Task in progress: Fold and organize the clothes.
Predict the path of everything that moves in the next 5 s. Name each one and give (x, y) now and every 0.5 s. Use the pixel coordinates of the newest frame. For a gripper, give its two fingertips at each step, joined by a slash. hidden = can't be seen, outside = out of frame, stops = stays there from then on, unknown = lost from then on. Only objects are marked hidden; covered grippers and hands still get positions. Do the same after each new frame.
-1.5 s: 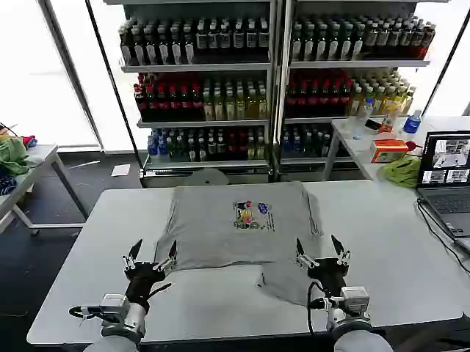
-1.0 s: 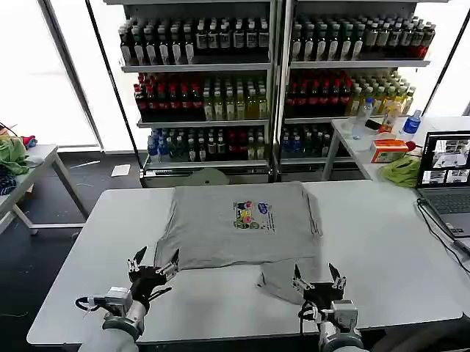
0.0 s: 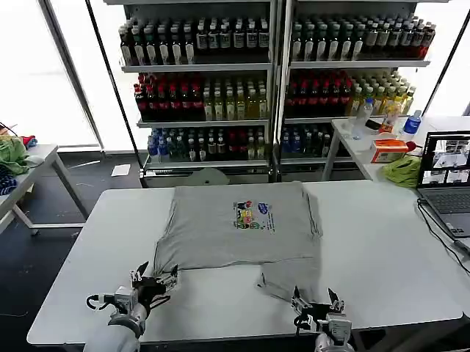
gray printed T-shirt: (244, 232) (244, 232) (244, 232) (245, 231) (244, 229) (244, 218) (243, 212) stops
robot's left gripper: (151, 261)/(176, 263) (159, 264)/(170, 264) (167, 267)/(168, 268) (170, 270)/(170, 270) (170, 254)/(170, 254) (174, 235)/(174, 235) (177, 222)/(177, 222) (177, 216)/(177, 216) (175, 217)/(178, 217) (166, 215)/(189, 216) (163, 215)/(185, 216)
robot's right gripper: (298, 286)/(325, 288) (309, 290)/(309, 290) (310, 292)/(310, 292) (311, 288)/(311, 288) (323, 252)/(323, 252) (326, 218)/(326, 218) (313, 193)/(313, 193) (307, 184)/(307, 184) (307, 189)/(307, 189) (292, 194)/(315, 193) (289, 193)/(311, 194)

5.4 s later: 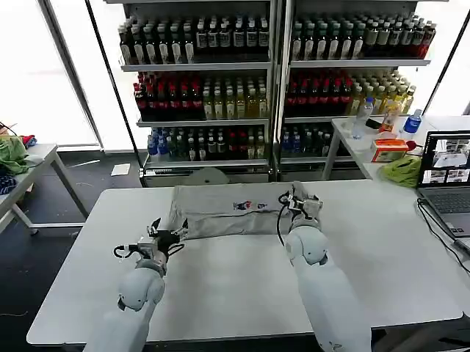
gray printed T-shirt: (242, 210) (242, 210) (242, 210) (242, 210) (242, 210) (242, 210) (244, 215) (246, 219) (248, 223) (254, 243) (256, 260)
robot's left gripper: (163, 217)/(186, 218) (161, 221)/(184, 221) (160, 223)/(183, 224) (161, 226)/(183, 227) (158, 228)/(180, 228) (169, 232)/(171, 232) (171, 236)/(171, 236) (169, 240)/(169, 240) (168, 251)/(169, 251) (165, 274)/(166, 274) (163, 297)/(163, 297)
robot's right gripper: (291, 191)/(314, 194) (306, 204)/(330, 206) (315, 217)/(339, 219) (310, 222)/(334, 223) (305, 224)/(328, 226) (314, 232)/(314, 232) (312, 236)/(312, 236) (317, 239)/(317, 239) (327, 247)/(327, 247) (340, 275)/(340, 275) (332, 298)/(362, 300)

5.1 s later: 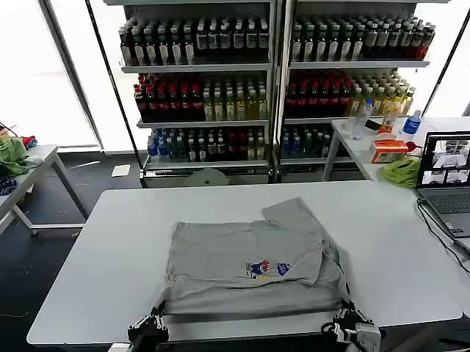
robot's left gripper: (154, 300)/(173, 300) (152, 311)/(182, 311) (144, 284)/(176, 284) (140, 242)/(171, 248) (156, 213)/(181, 221) (164, 208)/(186, 214) (165, 213)/(186, 218) (169, 219)/(190, 223) (172, 220)/(192, 224) (177, 223)/(187, 224) (182, 227)/(183, 227)
robot's right gripper: (334, 300)/(364, 303) (339, 302)/(371, 305) (350, 260)/(382, 264) (349, 209)/(379, 212) (323, 176)/(350, 177) (304, 176)/(328, 176) (292, 181)/(314, 181) (287, 193)/(308, 193) (285, 198)/(305, 198) (285, 202)/(305, 202) (295, 205)/(295, 205)

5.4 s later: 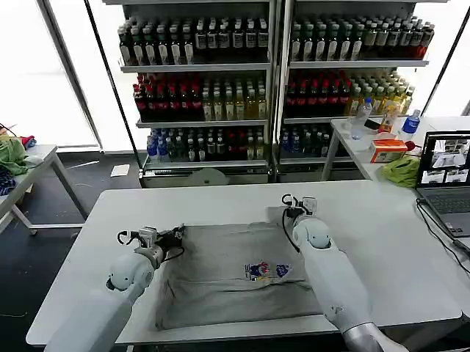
gray printed T-shirt: (256, 271) (256, 271) (256, 270) (256, 270) (256, 275) (256, 279) (257, 285) stops
robot's left gripper: (183, 229)/(183, 229) (185, 224)/(185, 224) (186, 218)/(186, 218) (182, 220)/(182, 220) (179, 229)/(179, 229) (175, 241)/(175, 241) (175, 258)/(175, 258) (163, 263)/(186, 269) (163, 261)/(186, 267) (152, 256)/(177, 260) (156, 265)/(180, 265)
robot's right gripper: (295, 208)/(295, 208) (297, 202)/(297, 202) (299, 192)/(299, 192) (311, 192)/(311, 192) (323, 206)/(323, 206) (330, 226)/(330, 226) (334, 249)/(334, 249) (334, 264)/(334, 264) (324, 264)/(350, 267) (330, 243)/(358, 247) (332, 236)/(360, 240)

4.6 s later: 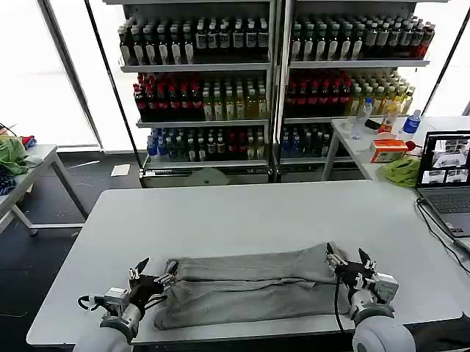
gray printed T-shirt: (257, 287) (257, 287) (257, 287) (257, 287) (209, 281) (113, 267) (123, 270) (137, 270) (150, 271) stops
robot's left gripper: (152, 257)/(176, 260) (156, 266)/(181, 266) (172, 273)/(172, 273) (173, 275)/(173, 275) (132, 261)/(132, 261) (37, 229)/(37, 229) (68, 235)/(68, 235) (129, 249)/(129, 249) (158, 244)/(158, 244) (166, 243)/(191, 249) (186, 248)/(210, 253)
robot's right gripper: (331, 240)/(358, 245) (333, 235)/(360, 239) (334, 232)/(362, 236) (335, 230)/(363, 235) (332, 227)/(360, 232) (327, 226)/(355, 230) (329, 230)/(357, 234) (331, 236)/(359, 240) (333, 240)/(361, 245) (333, 244)/(361, 249) (330, 243)/(359, 248)

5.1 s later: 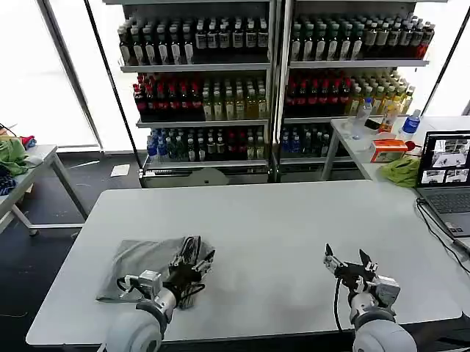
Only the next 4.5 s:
gray printed T-shirt: (153, 271) (153, 271) (153, 271) (153, 271) (153, 271) (151, 271) (149, 270) (115, 263) (129, 259) (143, 255)
robot's left gripper: (191, 248)/(215, 252) (155, 228)/(179, 227) (113, 237)/(138, 233) (111, 251)/(135, 248) (110, 260)/(133, 256) (123, 264)/(123, 264) (121, 259)/(121, 259) (66, 240)/(66, 240) (31, 223)/(31, 223) (143, 227)/(143, 227)
robot's right gripper: (329, 243)/(358, 247) (320, 236)/(347, 238) (314, 233)/(341, 235) (315, 232)/(342, 235) (317, 234)/(345, 236) (317, 233)/(344, 235) (316, 230)/(343, 233) (311, 229)/(338, 231) (312, 230)/(339, 232) (324, 234)/(351, 237)

